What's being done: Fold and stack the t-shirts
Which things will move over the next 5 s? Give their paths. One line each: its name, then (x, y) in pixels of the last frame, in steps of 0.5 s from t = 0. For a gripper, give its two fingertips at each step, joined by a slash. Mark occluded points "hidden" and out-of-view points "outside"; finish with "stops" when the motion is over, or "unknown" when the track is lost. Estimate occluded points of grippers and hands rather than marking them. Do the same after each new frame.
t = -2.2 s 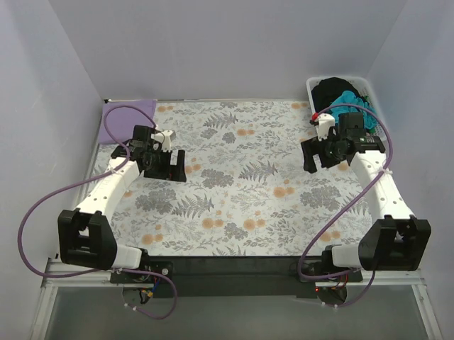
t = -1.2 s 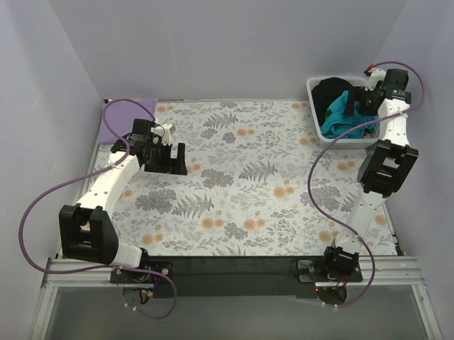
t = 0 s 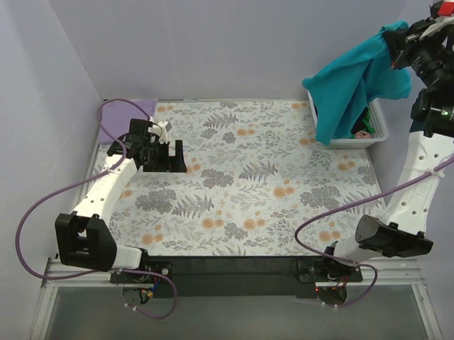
teal t-shirt: (353, 82) (300, 136) (253, 181) (245, 182) (244, 183) (244, 183) (228, 177) (212, 178) (209, 180) (207, 180) (213, 177)
robot's left gripper: (163, 170)/(187, 170) (158, 161)/(179, 158) (162, 156)/(180, 156) (216, 166)/(230, 177) (282, 194)/(286, 214) (283, 213)/(283, 215) (220, 116)/(222, 118) (171, 182)/(173, 182) (166, 173)/(168, 173) (166, 171)/(167, 171) (161, 140)/(163, 140)
robot's right gripper: (387, 30)/(387, 30) (319, 58)/(319, 58) (261, 159)/(273, 145) (287, 194)/(298, 191) (313, 189)/(323, 191) (321, 184)/(330, 187) (308, 178)/(315, 181) (270, 186)/(278, 183) (259, 204)/(265, 202) (251, 202)/(251, 202) (290, 129)/(290, 129)

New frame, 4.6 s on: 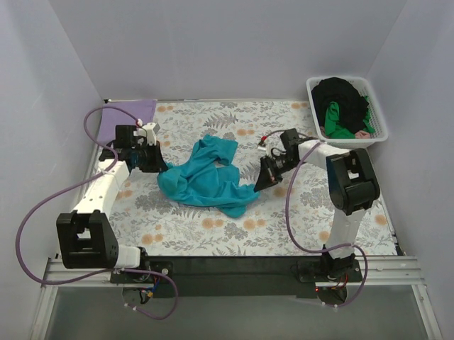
teal t-shirt: (208, 178) (215, 177) (217, 181) (216, 184) (216, 184) (217, 184) (219, 179) (222, 170) stops
robot's left gripper: (165, 168)/(167, 168) (160, 159)/(162, 159) (153, 185)/(169, 189) (156, 186)/(172, 191) (162, 194)/(176, 200) (164, 187)/(177, 190) (174, 189)/(182, 190) (174, 163)/(187, 164) (173, 184)/(186, 187) (172, 196)/(174, 197) (178, 184)/(193, 192)
robot's right gripper: (254, 190)/(254, 190) (286, 147)/(286, 147) (279, 184)/(287, 179) (279, 195)/(288, 189) (281, 200)/(282, 199) (285, 204)/(285, 204) (291, 203)/(291, 203) (290, 185)/(290, 185) (290, 197)/(290, 197) stops

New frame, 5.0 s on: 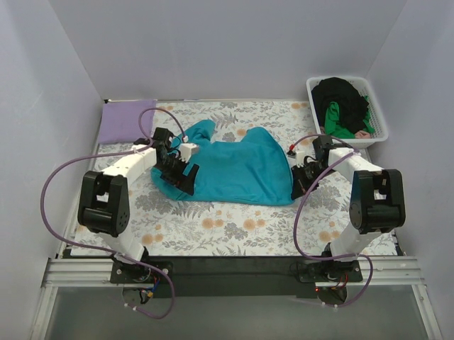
teal t-shirt: (225, 167) (226, 167) (226, 168) (228, 170) (230, 174) (233, 181) (238, 188) (239, 191) (236, 179) (233, 167) (231, 159)
robot's left gripper: (179, 185)/(193, 194) (183, 186)/(184, 187) (172, 189)/(187, 200) (184, 191)/(192, 195) (179, 194)/(180, 195) (157, 219)/(166, 235) (175, 193)/(186, 201) (177, 186)/(187, 196) (179, 209)/(188, 217) (174, 177)/(186, 181) (173, 181)/(184, 190)
robot's right gripper: (292, 198)/(292, 198) (294, 198)/(294, 198) (297, 198)/(297, 198) (297, 199)/(297, 199) (298, 199)/(298, 199) (303, 206)/(303, 206) (311, 219)/(311, 219) (312, 195)/(314, 193) (305, 207)/(306, 206) (298, 172)/(299, 171) (302, 183)/(305, 179)

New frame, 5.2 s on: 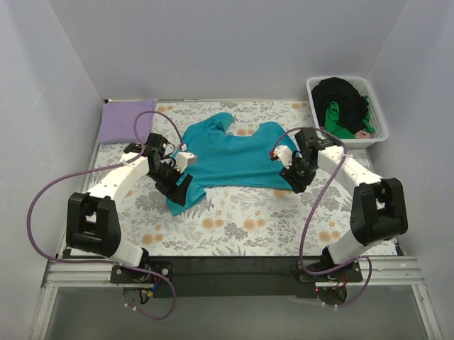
teal t-shirt: (231, 159) (231, 159) (231, 159) (231, 159) (231, 159) (232, 146) (228, 141) (223, 158) (223, 113) (221, 85) (220, 119)
robot's left gripper: (174, 195)/(185, 204) (174, 200)/(185, 209) (172, 212)/(183, 223) (173, 205)/(183, 217) (175, 211)/(176, 213) (180, 159)/(182, 160) (128, 107)/(130, 108) (123, 85)/(125, 86) (147, 39)/(149, 39) (146, 72)/(149, 72) (161, 148)/(163, 149)
robot's right gripper: (296, 192)/(300, 184) (292, 192)/(296, 185) (297, 190)/(297, 190) (297, 190)/(297, 190) (297, 190)/(297, 190) (296, 152)/(296, 152) (336, 98)/(336, 98) (327, 80)/(327, 80) (305, 44)/(305, 44) (296, 62)/(296, 62) (285, 128)/(285, 128)

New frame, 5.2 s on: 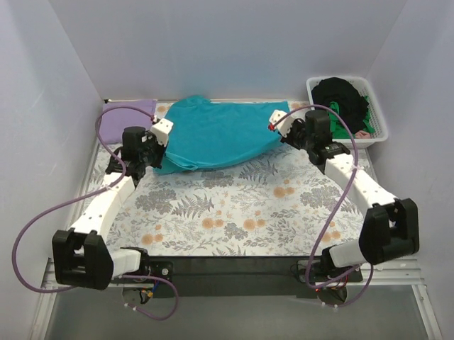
teal t-shirt: (220, 133) (223, 147) (226, 160) (226, 160) (224, 166) (222, 172) (222, 172) (222, 172) (222, 172) (222, 171) (222, 167)
robot's left gripper: (163, 153)/(165, 154) (165, 205)/(169, 211) (163, 204)/(171, 217) (164, 191)/(174, 198) (159, 202)/(169, 210) (158, 200)/(169, 209) (160, 223)/(166, 236) (164, 234)/(168, 249) (165, 241)/(169, 256) (167, 244)/(167, 245) (169, 223)/(169, 225)
robot's right gripper: (288, 132)/(288, 132) (297, 186)/(297, 186) (297, 194)/(301, 178) (290, 189)/(293, 183) (293, 194)/(297, 187) (295, 200)/(299, 191) (299, 210)/(301, 202) (302, 212)/(303, 205) (302, 211)/(303, 205) (302, 208)/(302, 208) (303, 201)/(303, 201)

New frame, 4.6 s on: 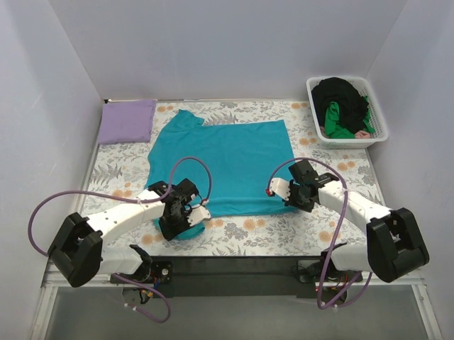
teal t-shirt: (222, 171) (222, 166) (222, 163) (223, 161) stops
robot's left gripper: (169, 239)/(170, 240) (167, 217)/(168, 219) (160, 192)/(161, 194) (163, 180)/(164, 182) (167, 171)/(168, 173) (165, 168)/(166, 169) (165, 167)/(166, 168) (165, 166)/(166, 167) (157, 153)/(166, 161) (164, 169)/(174, 173) (162, 187)/(171, 191)
robot's right gripper: (302, 206)/(302, 206) (303, 199)/(303, 199) (300, 187)/(300, 187) (300, 179)/(300, 179) (300, 178)/(300, 178) (299, 177)/(299, 177) (299, 175)/(299, 175) (299, 175)/(299, 175) (299, 171)/(305, 160) (295, 170)/(296, 169) (296, 182)/(296, 181)

